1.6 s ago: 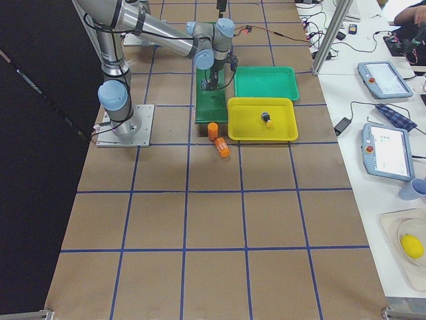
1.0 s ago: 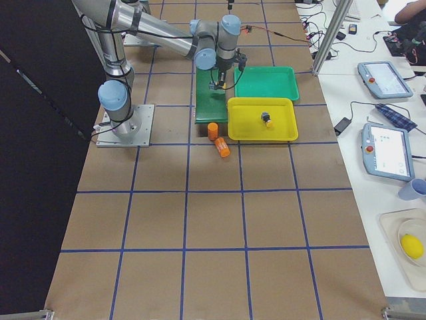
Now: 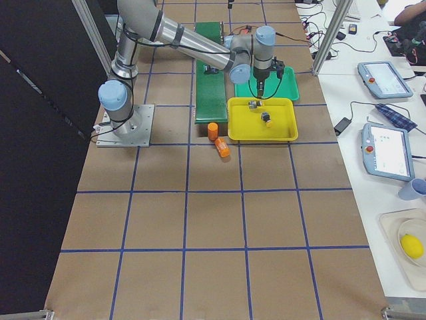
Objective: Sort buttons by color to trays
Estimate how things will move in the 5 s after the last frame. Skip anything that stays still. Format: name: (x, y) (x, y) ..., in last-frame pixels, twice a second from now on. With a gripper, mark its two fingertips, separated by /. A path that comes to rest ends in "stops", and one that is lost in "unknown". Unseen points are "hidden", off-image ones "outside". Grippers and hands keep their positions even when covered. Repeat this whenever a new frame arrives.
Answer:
yellow push button: (255, 104) (257, 108) (260, 111) stops
green push button: (212, 69) (212, 71) (212, 74) (212, 76) (212, 79) (212, 81) (217, 81) (231, 77) (248, 70) (258, 70) (259, 77)
robot's right gripper: (260, 93)/(259, 99) (253, 80)/(253, 93) (230, 71)/(230, 84) (224, 72)/(224, 84) (220, 69)/(220, 81) (213, 75)/(212, 86) (213, 83)/(213, 88) (233, 70)/(233, 76) (254, 63)/(254, 68) (259, 59)/(261, 69) (241, 64)/(241, 77)

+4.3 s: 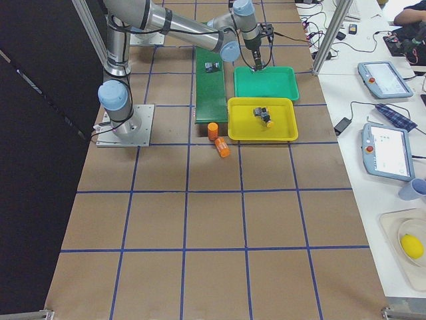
green push button: (258, 67) (258, 74) (259, 80) (260, 87) (260, 87) (260, 87) (260, 87) (260, 87) (260, 87) (262, 88) (265, 89)
green push button: (212, 67) (212, 69) (212, 71) (212, 73) (212, 76) (212, 79) (212, 82) (225, 71) (239, 60) (247, 68) (250, 75)
robot's right gripper: (259, 62)/(260, 68) (254, 59)/(255, 72) (227, 69)/(225, 82) (219, 68)/(216, 81) (217, 65)/(213, 78) (212, 70)/(209, 82) (211, 79)/(210, 86) (218, 74)/(217, 79) (241, 57)/(240, 63) (260, 50)/(260, 57) (260, 48)/(260, 59)

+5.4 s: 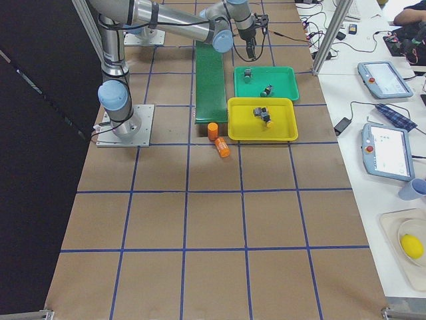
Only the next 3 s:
robot's right gripper: (253, 48)/(252, 62) (230, 56)/(227, 69) (214, 57)/(211, 69) (213, 55)/(210, 68) stops

